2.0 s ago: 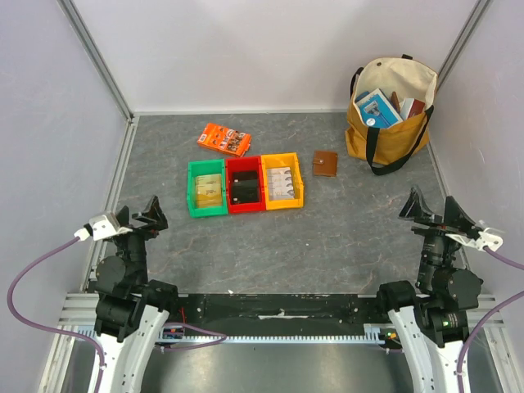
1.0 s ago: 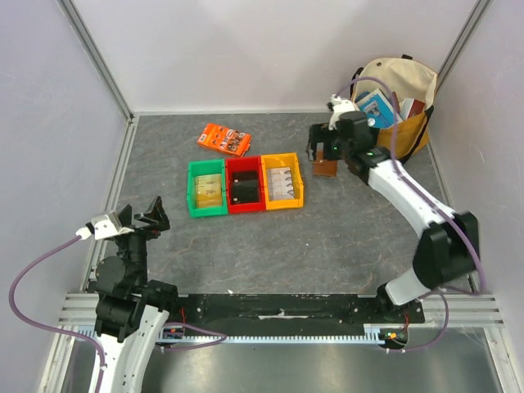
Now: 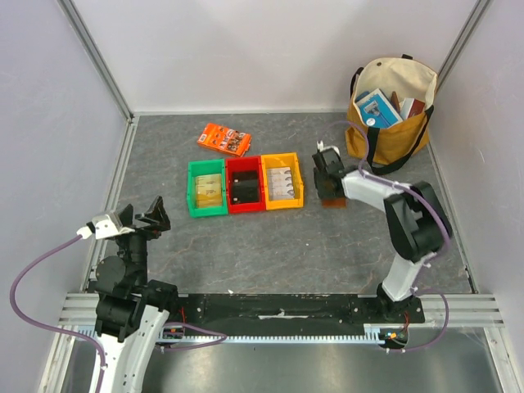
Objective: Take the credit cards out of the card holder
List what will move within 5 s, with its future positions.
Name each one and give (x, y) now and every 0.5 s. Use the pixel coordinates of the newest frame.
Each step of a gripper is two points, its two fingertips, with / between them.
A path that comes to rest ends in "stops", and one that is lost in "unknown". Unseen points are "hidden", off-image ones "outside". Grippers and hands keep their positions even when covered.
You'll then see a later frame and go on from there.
brown leather card holder: (332, 194) (328, 234) (328, 234) (315, 237) (300, 241) (288, 243) (285, 244) (283, 245) (283, 245) (278, 249) (277, 251)
robot's left gripper: (132, 203)/(158, 195) (145, 197)/(171, 192) (191, 204)/(212, 203) (234, 232)/(253, 234) (246, 243)/(267, 246) (261, 240)/(283, 244) (271, 239)/(287, 243) (276, 240)/(281, 241) (267, 239)/(267, 239) (251, 254)/(251, 254) (252, 254)/(252, 254)
robot's right gripper: (322, 196)/(331, 195) (309, 230)/(333, 226) (329, 235)/(349, 239) (303, 247)/(313, 246) (300, 242)/(312, 241) (298, 243)/(298, 243) (295, 244)/(295, 244) (295, 244)/(295, 244) (294, 244)/(294, 244) (293, 244)/(303, 243) (269, 250)/(292, 238)

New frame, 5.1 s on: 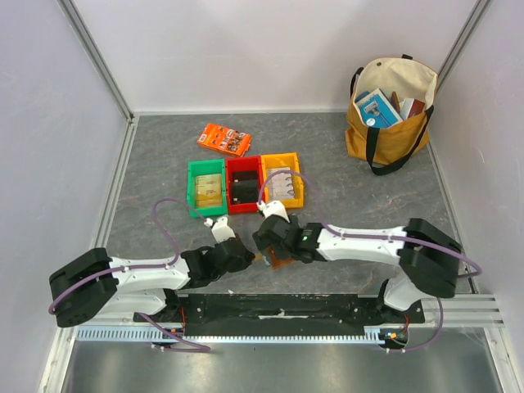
robot's left gripper: (253, 255)/(253, 255) (254, 254)/(254, 254) (254, 254)/(254, 254) (253, 255)/(253, 255) (248, 254)/(248, 254) (237, 253)/(237, 253) (244, 234)/(254, 231) (264, 243)/(266, 242) (253, 253)/(253, 253) stops
robot's right gripper: (267, 254)/(290, 241) (269, 254)/(291, 240) (267, 255)/(289, 241) (271, 240)/(295, 228) (302, 240)/(316, 235) (294, 242)/(309, 236) (293, 242)/(303, 238) (293, 242)/(302, 239) (292, 241)/(301, 238) (279, 232)/(296, 226) (253, 243)/(260, 239)

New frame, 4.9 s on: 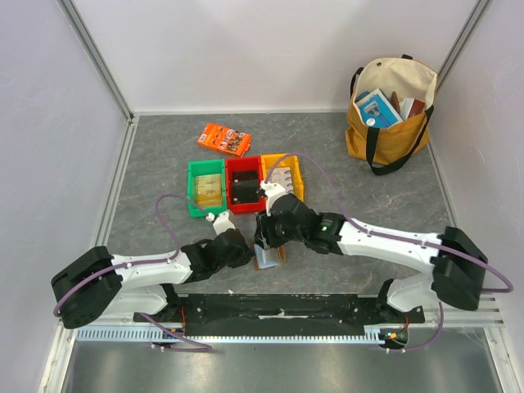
brown leather card holder: (269, 251) (284, 248) (282, 246) (279, 246) (279, 243) (281, 233) (280, 249) (277, 252) (275, 253) (268, 254) (268, 254)
robot's left gripper: (254, 253)/(254, 253) (252, 254)/(252, 254) (250, 252)/(259, 248) (253, 251)/(257, 249) (258, 248)/(258, 248) (263, 229)/(263, 229) (261, 243)/(261, 243) (252, 255)/(252, 255) (252, 253)/(252, 253) (245, 244)/(245, 244) (254, 245)/(254, 245)
robot's right gripper: (254, 240)/(261, 236) (283, 245)/(290, 243) (280, 242)/(287, 241) (279, 241)/(285, 240) (276, 241)/(282, 240) (279, 243)/(294, 240) (284, 235)/(298, 232) (274, 246)/(286, 243) (259, 263)/(269, 259) (252, 265)/(261, 260) (252, 265)/(262, 259)

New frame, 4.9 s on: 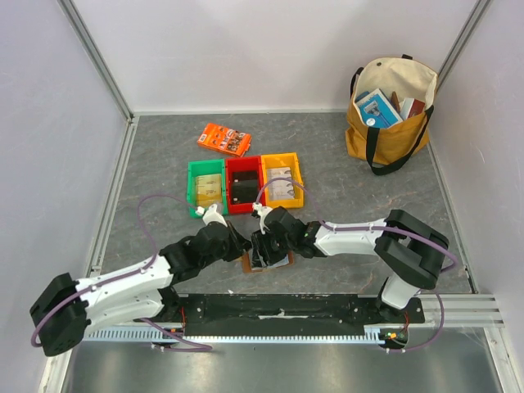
silver credit card with black stripe: (275, 253) (274, 253) (274, 253) (271, 253) (269, 253) (268, 253) (268, 253) (268, 253) (267, 252) (264, 254) (263, 254)
robot's left gripper: (252, 244)/(252, 244) (248, 252)/(248, 252) (248, 252)/(248, 252) (253, 252)/(253, 252) (258, 249)/(260, 248) (256, 250)/(258, 249) (262, 252)/(263, 252) (263, 252)/(263, 252) (260, 252)/(260, 252) (255, 250)/(255, 250) (248, 255)/(250, 253)
robot's right gripper: (252, 265)/(261, 260) (262, 250)/(273, 245) (278, 251)/(284, 250) (276, 252)/(280, 250) (275, 251)/(278, 250) (274, 251)/(278, 250) (275, 251)/(278, 250) (274, 250)/(277, 249) stops

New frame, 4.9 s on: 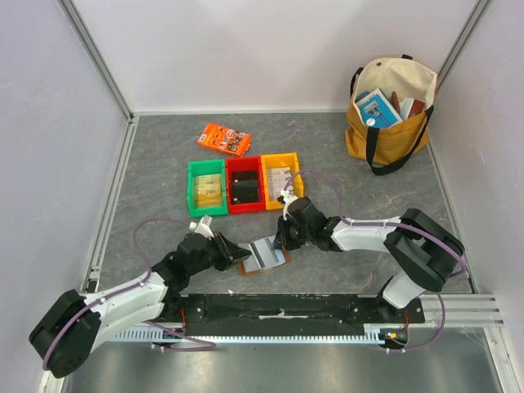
brown leather card holder: (263, 255) (263, 255) (263, 255) (263, 255) (264, 254) (269, 254) (273, 253) stops
silver credit card with black stripe: (263, 254) (263, 254) (264, 254) (263, 254) (260, 254) (253, 256) (249, 256) (252, 247) (259, 234) (267, 219) (270, 203)
robot's left gripper: (248, 254)/(250, 252) (251, 256)/(254, 253) (254, 254)/(256, 251) (256, 251)/(256, 251) (253, 252)/(253, 252) (245, 256)/(245, 256) (242, 256)/(242, 256) (247, 246)/(247, 246) (252, 236)/(252, 236) (244, 217)/(253, 219) (248, 200)/(263, 193)
robot's right gripper: (274, 247)/(274, 247) (273, 247)/(273, 247) (273, 247)/(273, 247) (273, 247)/(273, 247) (273, 247)/(273, 247) (277, 247)/(277, 247) (278, 247)/(290, 242) (265, 242)/(279, 233) (264, 246)/(266, 244) (276, 228)/(276, 228) (287, 218)/(287, 218)

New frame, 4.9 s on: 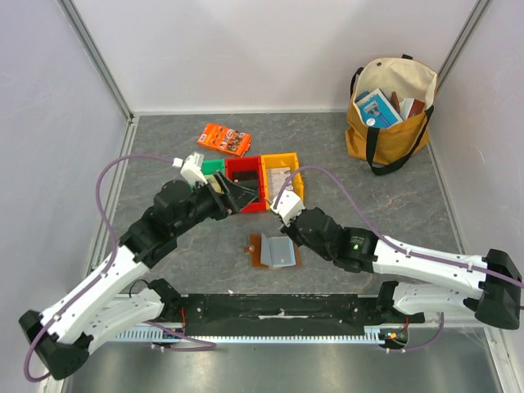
silver credit card with black stripe: (269, 203) (274, 202) (271, 186) (264, 177) (258, 173) (266, 171) (278, 174) (287, 181) (280, 184) stops
robot's left gripper: (242, 198)/(257, 193) (263, 204)/(276, 197) (267, 187)/(267, 187) (256, 173)/(256, 173) (254, 172)/(254, 172) (254, 175)/(254, 175) (240, 165)/(250, 169) (232, 167)/(243, 169) (230, 166)/(241, 169) (233, 168)/(243, 171) (279, 202)/(290, 208)
robot's right gripper: (285, 219)/(285, 219) (286, 212)/(286, 212) (274, 210)/(282, 201) (268, 188)/(285, 175) (267, 184)/(273, 177) (270, 179)/(270, 179) (299, 166)/(299, 166) (294, 183)/(294, 183) (280, 193)/(280, 193) (285, 185)/(302, 183) (306, 216)/(314, 215)

